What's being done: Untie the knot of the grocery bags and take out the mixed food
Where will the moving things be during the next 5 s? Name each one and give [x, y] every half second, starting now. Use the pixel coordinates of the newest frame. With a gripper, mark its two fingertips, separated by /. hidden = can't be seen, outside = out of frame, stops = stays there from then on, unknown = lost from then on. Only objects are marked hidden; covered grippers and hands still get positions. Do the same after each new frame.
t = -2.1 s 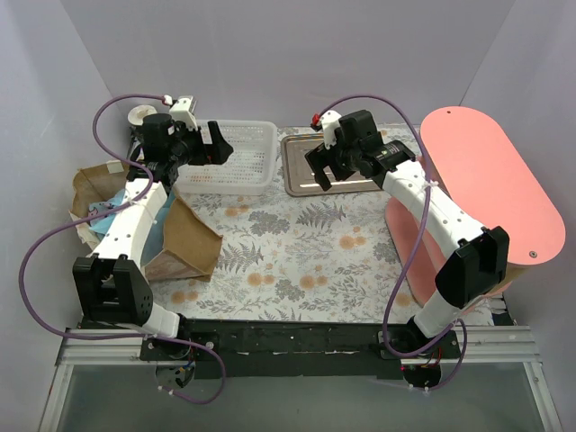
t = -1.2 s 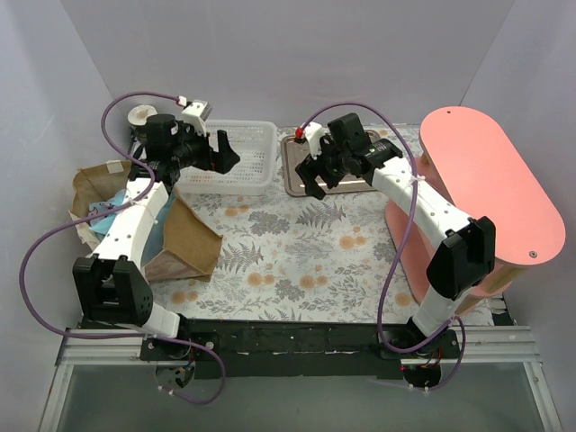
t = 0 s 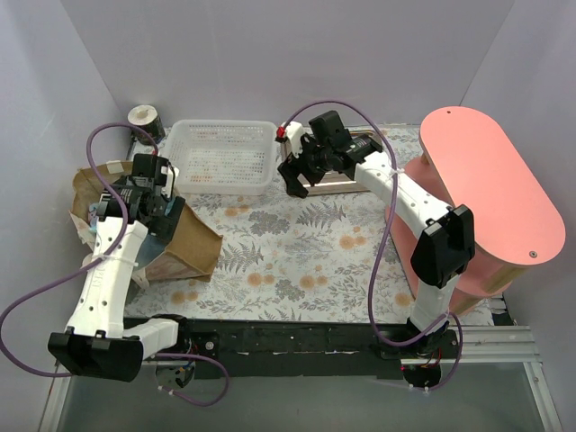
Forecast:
light blue plastic grocery bag: [135, 223] [136, 216] [135, 200] [115, 83] [290, 161] [303, 232] [307, 239] [305, 240] [295, 240] stops
robot's left gripper: [119, 220]/[158, 232] [125, 223]/[158, 236] [120, 175]/[122, 175] [88, 20]/[91, 20] [279, 137]/[280, 139] [269, 193]/[280, 221] [246, 218]/[262, 244] [255, 242]/[258, 246] [232, 191]/[252, 212] [241, 218]/[260, 236] [245, 236]/[246, 237]
robot's right gripper: [288, 193]/[302, 171] [292, 208]/[305, 185] [295, 207]/[308, 184] [297, 205]/[311, 180] [336, 176]/[358, 155] [337, 182]/[357, 160] [338, 190]/[356, 171] [352, 224]/[365, 209] [334, 209]/[350, 189] [292, 210]/[296, 189] [306, 205]/[306, 205]

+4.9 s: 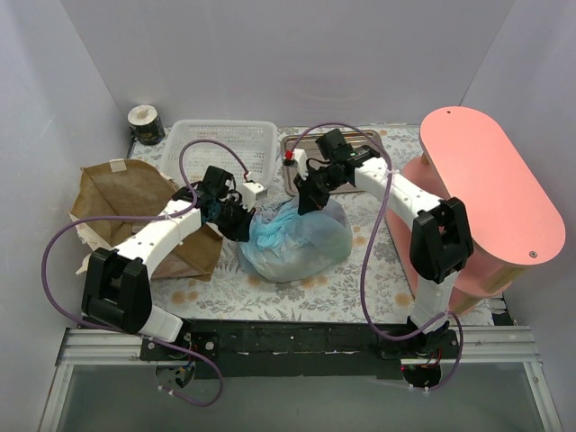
light blue plastic grocery bag: [295, 240] [299, 230] [297, 230] [297, 229] [295, 227] [293, 225] [298, 216] [297, 219] [296, 220] stops
red toy lobster: hidden [293, 225] [293, 225] [293, 225] [294, 218] [294, 212] [292, 213] [293, 209] stops
robot's left gripper: [247, 239]/[248, 239] [239, 203]/[255, 218] [258, 200]/[271, 216] [270, 211]/[272, 215] [245, 151]/[246, 152] [232, 206]/[235, 208] [243, 146]/[267, 165] [259, 180]/[279, 196] [260, 193]/[261, 194] [248, 196]/[261, 205] [251, 186]/[266, 209]
robot's right gripper: [299, 212]/[299, 212] [316, 196]/[322, 187] [291, 198]/[296, 182] [296, 190]/[296, 190] [328, 148]/[328, 148] [330, 188]/[334, 184] [311, 173]/[319, 148] [302, 199]/[305, 192] [291, 214]/[291, 214] [322, 254]/[322, 254] [300, 219]/[300, 219]

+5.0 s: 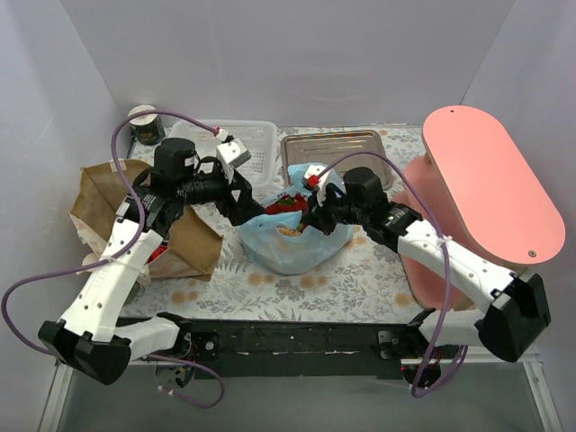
light blue plastic grocery bag: [296, 223] [296, 225] [299, 231] [299, 231] [298, 229] [298, 229] [299, 229] [299, 229] [298, 229] [298, 230] [304, 241]
red toy lobster: [296, 210] [296, 217] hidden [298, 226] [296, 224] [296, 223] [296, 225] [296, 225] [296, 222] [297, 223] [303, 234]
robot's left gripper: [251, 186]/[266, 209] [278, 230]/[283, 245] [254, 261]/[255, 262] [249, 256]/[250, 257] [245, 250]/[246, 251] [244, 247]/[245, 249] [245, 249]/[246, 250] [247, 240]/[248, 241] stops
robot's right gripper: [300, 219]/[300, 219] [308, 251]/[308, 251] [300, 240]/[301, 237] [299, 235]/[300, 225] [293, 210]/[293, 201] [304, 223]/[304, 213] [312, 257]/[312, 247] [292, 229]/[291, 220] [297, 210]/[294, 198] [299, 212]/[296, 201] [311, 253]/[307, 237]

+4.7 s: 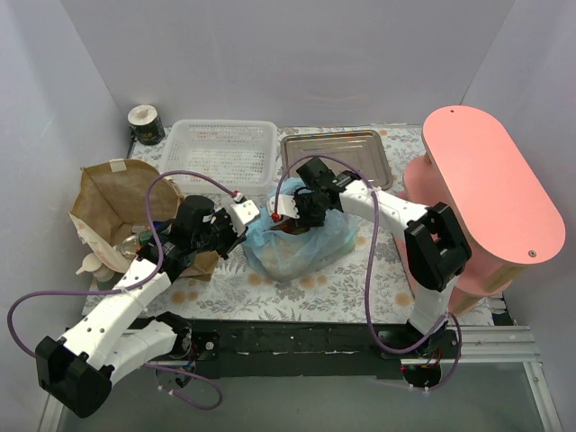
light blue plastic grocery bag: [300, 234] [309, 247] stops
red toy lobster: [300, 227] [306, 241] stops
robot's left gripper: [245, 237]/[246, 238] [248, 237]/[249, 238] [231, 172]/[257, 198] [222, 178]/[252, 193] [226, 177]/[255, 191] [229, 177]/[257, 191] [230, 176]/[258, 191] [233, 186]/[261, 201] [239, 220]/[263, 234] [246, 236]/[268, 246] [257, 238]/[274, 245]
robot's right gripper: [304, 227]/[300, 213] [309, 247]/[306, 230] [311, 196]/[324, 172] [336, 197]/[358, 178] [334, 200]/[354, 182] [332, 199]/[352, 180] [331, 200]/[350, 181] [308, 229]/[312, 210] [305, 236]/[307, 229] [310, 243]/[310, 228] [307, 246]/[306, 230]

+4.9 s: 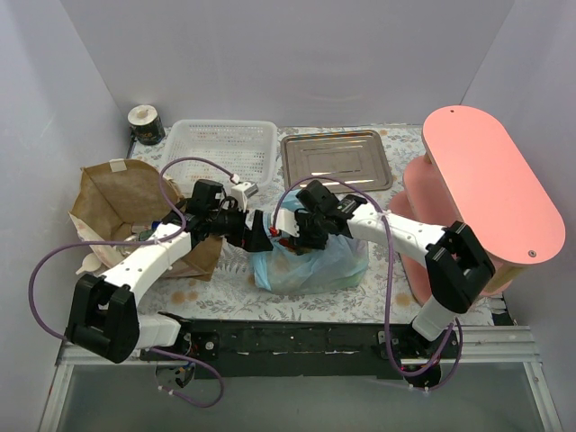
light blue plastic grocery bag: [310, 247] [312, 252] [317, 258] [318, 259] [318, 258] [318, 252] [311, 242] [311, 240] [311, 243] stops
red toy lobster: [307, 241] [309, 247] [312, 254] [314, 252] [316, 250] [310, 242] [308, 228] [308, 223] [308, 229] [302, 236] [289, 204]
robot's left gripper: [256, 239]/[273, 247] [257, 236]/[274, 243] [262, 226]/[277, 233] [271, 215]/[284, 227] [269, 215]/[282, 228] [266, 201]/[279, 217] [253, 178]/[272, 202] [269, 195]/[283, 219] [257, 199]/[258, 200] [253, 208]/[253, 208] [252, 203]/[252, 204]
robot's right gripper: [306, 246]/[306, 232] [310, 241]/[310, 231] [318, 253]/[316, 238] [318, 260]/[315, 244] [322, 258]/[320, 239] [311, 243]/[314, 226] [306, 231]/[310, 216] [310, 232]/[315, 217] [318, 240]/[323, 224] [312, 250]/[312, 232] [299, 233]/[300, 215]

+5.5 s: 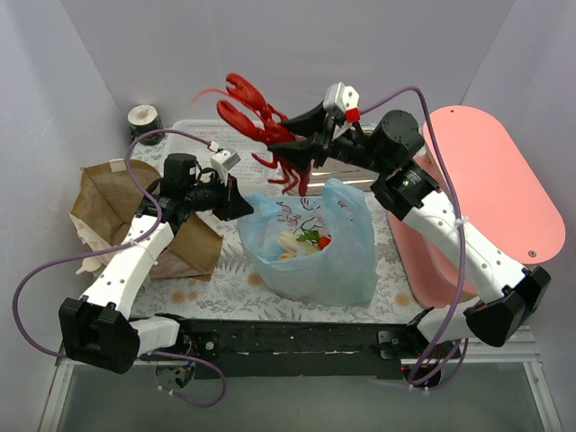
light blue plastic grocery bag: [311, 245] [307, 248] [303, 252] [301, 254] [301, 253] [302, 252] [305, 248] [312, 247] [313, 249] [302, 255] [289, 262]
red toy lobster: [270, 135] [300, 117] [316, 131] [328, 148] [333, 152] stops
robot's left gripper: [253, 209]/[253, 209] [249, 213]/[249, 214] [229, 244]/[229, 245] [232, 245]/[233, 246] [233, 246]/[234, 247] [234, 246]/[235, 247] [238, 227]/[238, 228] [256, 201]/[256, 202] [263, 201]/[264, 202] [263, 169]/[264, 170] [238, 243]/[239, 245]
robot's right gripper: [269, 143]/[275, 124] [291, 92]/[299, 74] [316, 132]/[318, 117] [329, 155]/[328, 142] [331, 158]/[330, 145] [328, 157]/[327, 132] [322, 129]/[330, 101] [293, 175]/[295, 155] [308, 259]/[307, 252] [311, 246]/[311, 239] [322, 306]/[319, 298]

